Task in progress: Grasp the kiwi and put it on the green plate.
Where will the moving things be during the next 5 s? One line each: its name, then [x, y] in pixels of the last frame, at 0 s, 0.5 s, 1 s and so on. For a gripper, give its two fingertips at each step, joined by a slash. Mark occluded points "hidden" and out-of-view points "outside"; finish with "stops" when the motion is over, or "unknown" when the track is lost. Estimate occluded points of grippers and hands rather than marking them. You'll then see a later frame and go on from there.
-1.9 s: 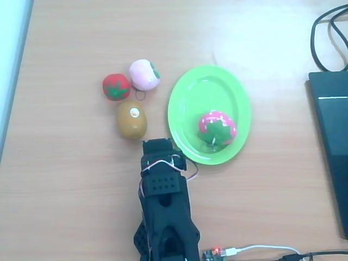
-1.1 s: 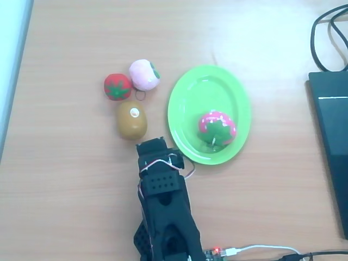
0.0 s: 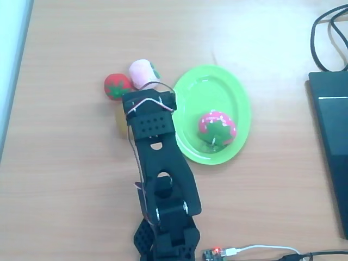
gripper: [150, 109]/[150, 109] [146, 111]/[124, 115] [149, 120]/[117, 125] [152, 126]/[117, 131] [150, 111]/[115, 113] [150, 116]/[116, 119] [150, 119]/[118, 122] [151, 124]/[120, 126] [151, 126]/[129, 127] [150, 118]/[127, 118] [156, 102]/[135, 95]

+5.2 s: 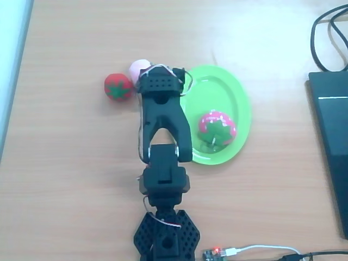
gripper: [166, 100]/[146, 90] [198, 100]/[183, 85] [209, 101]/[197, 85] [209, 104]/[198, 88] [209, 104]/[198, 87] [209, 103]/[194, 81] [212, 104]/[195, 78] [210, 95]/[195, 67] [183, 82]/[183, 82] [167, 111]/[167, 111] [164, 135]/[164, 134]

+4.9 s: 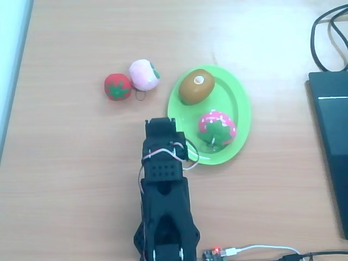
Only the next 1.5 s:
gripper: [165, 131]/[165, 131] [163, 154]/[163, 154] [163, 165]/[163, 165] [160, 165]/[160, 165]

